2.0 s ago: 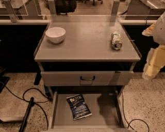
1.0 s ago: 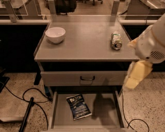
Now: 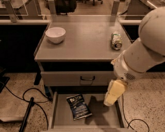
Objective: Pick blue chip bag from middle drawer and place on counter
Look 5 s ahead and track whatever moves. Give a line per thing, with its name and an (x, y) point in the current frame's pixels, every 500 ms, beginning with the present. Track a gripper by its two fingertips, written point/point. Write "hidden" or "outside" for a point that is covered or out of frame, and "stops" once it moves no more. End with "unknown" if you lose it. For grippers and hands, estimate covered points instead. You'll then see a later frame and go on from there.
robot gripper: (107, 104)/(112, 63) (97, 110)/(106, 73) (92, 114)/(103, 80) (90, 116)/(101, 86) (88, 119)/(100, 91) (86, 116)/(99, 92) (85, 115)/(97, 93) (85, 116)/(97, 94) (81, 123)/(93, 104) (80, 123)/(92, 104) (78, 125)/(89, 106)

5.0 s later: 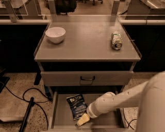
blue chip bag: (79, 107) (79, 107) (79, 107) (79, 107) (79, 106) (78, 105) (78, 104) (78, 104) (78, 102) (79, 103) (80, 103)
robot gripper: (78, 125)/(89, 106) (76, 122)/(87, 104) (76, 120)/(86, 103) (75, 119)/(85, 103) (75, 117)/(85, 104) (77, 116)/(85, 104) (78, 115)/(84, 105) (80, 113)/(84, 107) (81, 111)/(83, 108) stops

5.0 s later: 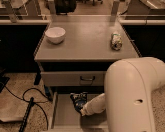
blue chip bag: (80, 103) (80, 99) (81, 97) (83, 99) (86, 105) (85, 103) (86, 96) (86, 93) (87, 86) (87, 76) (87, 71)
robot gripper: (81, 112)/(83, 109) (82, 110)/(85, 107) (82, 108)/(85, 105) (84, 110)/(87, 108) (87, 119)/(92, 115) (86, 116)/(91, 112) (87, 111)/(93, 107) (87, 107)/(94, 104) (88, 101)/(95, 97) (89, 91)/(96, 88) (88, 86)/(95, 82)

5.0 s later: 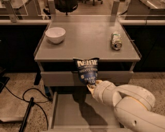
blue chip bag: (87, 71) (85, 56) (84, 51) (83, 42) (82, 33) (82, 32) (82, 29) (82, 29) (85, 30) (85, 33) (86, 35)
robot gripper: (88, 86)/(95, 82) (87, 71)/(94, 67) (87, 65)/(94, 61) (86, 57)/(92, 52) (85, 49)/(92, 44) (86, 47)/(91, 43) (85, 44)/(90, 40) (86, 42)/(90, 39) (89, 42)/(93, 38) (91, 44)/(94, 39) (92, 45)/(95, 40)

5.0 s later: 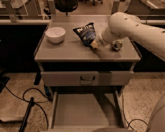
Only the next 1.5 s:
blue chip bag: (86, 35) (86, 35) (87, 39) (87, 44)
robot gripper: (92, 45)/(95, 40) (92, 45)/(95, 40) (89, 50)/(96, 38) (86, 54)/(97, 36)

